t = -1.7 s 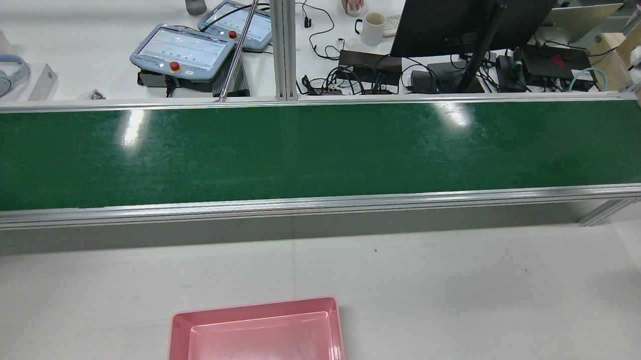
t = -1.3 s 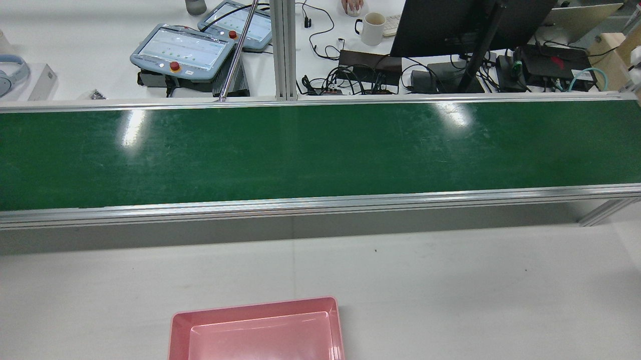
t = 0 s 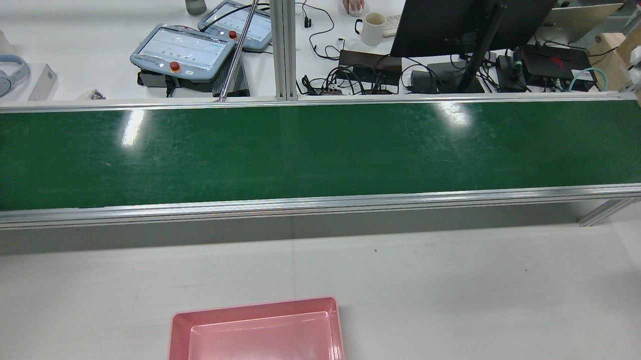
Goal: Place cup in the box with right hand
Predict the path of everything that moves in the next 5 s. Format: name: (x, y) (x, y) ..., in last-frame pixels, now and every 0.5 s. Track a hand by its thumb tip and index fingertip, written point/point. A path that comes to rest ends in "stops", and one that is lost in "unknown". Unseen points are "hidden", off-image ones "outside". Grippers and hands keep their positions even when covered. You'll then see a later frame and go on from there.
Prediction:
human hand: (364, 7)/(359, 11) (364, 7)/(359, 11) (364, 7)/(359, 11) (364, 7)/(359, 11) (363, 7)/(357, 10) (363, 7)/(357, 10) (364, 7)/(359, 10) (364, 7)/(359, 10) (365, 7)/(360, 10) (382, 8)/(377, 12) (399, 9)/(394, 14)

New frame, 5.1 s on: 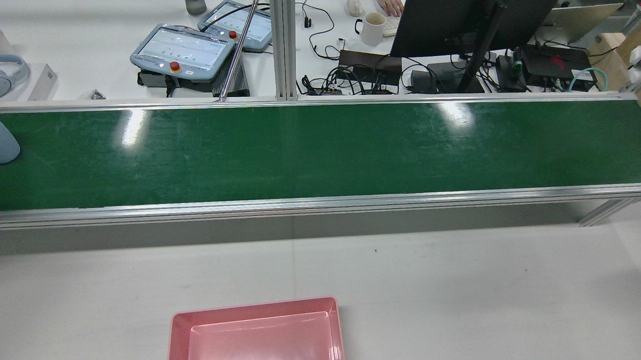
light blue plastic cup: (7, 145) (8, 144) (9, 143) (10, 141) (12, 140) (13, 139) (14, 137) (15, 137) (16, 136) stops
human hand: (404, 9)/(399, 15) (404, 9)/(399, 15) (404, 9)/(399, 16) (404, 8)/(399, 15) (404, 7)/(400, 14) (404, 6)/(400, 13) (394, 5)/(390, 11) (378, 6)/(372, 11) (363, 6)/(357, 10) stops

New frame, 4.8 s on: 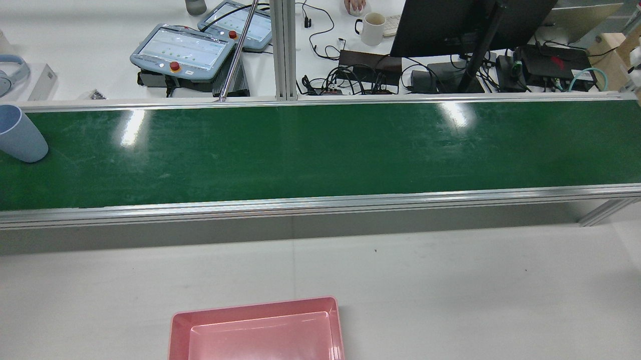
light blue plastic cup: (19, 135) (21, 134) (22, 134) (24, 133) (26, 133) (29, 133) (32, 132) (35, 132) (38, 132) (41, 132) (44, 132)

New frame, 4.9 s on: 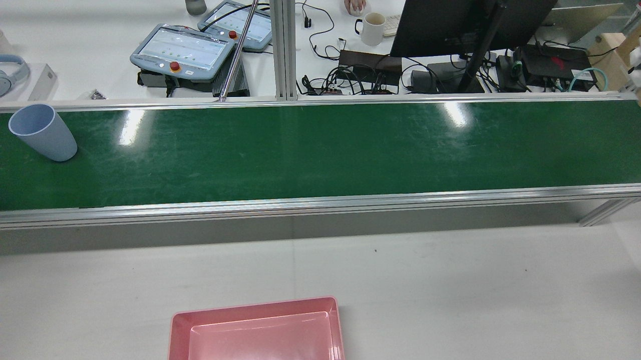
light blue plastic cup: (43, 132) (46, 132) (49, 132) (52, 132) (55, 132) (59, 131) (62, 131) (65, 131) (68, 131) (71, 131) (75, 131)

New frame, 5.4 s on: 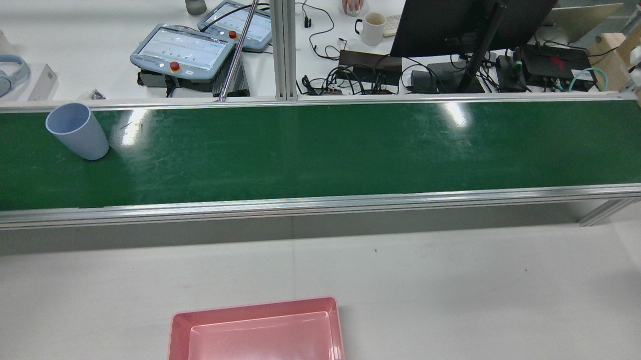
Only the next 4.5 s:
light blue plastic cup: (77, 131) (80, 131) (84, 131) (87, 131) (90, 130) (94, 130) (97, 130) (100, 130) (103, 130) (106, 130)

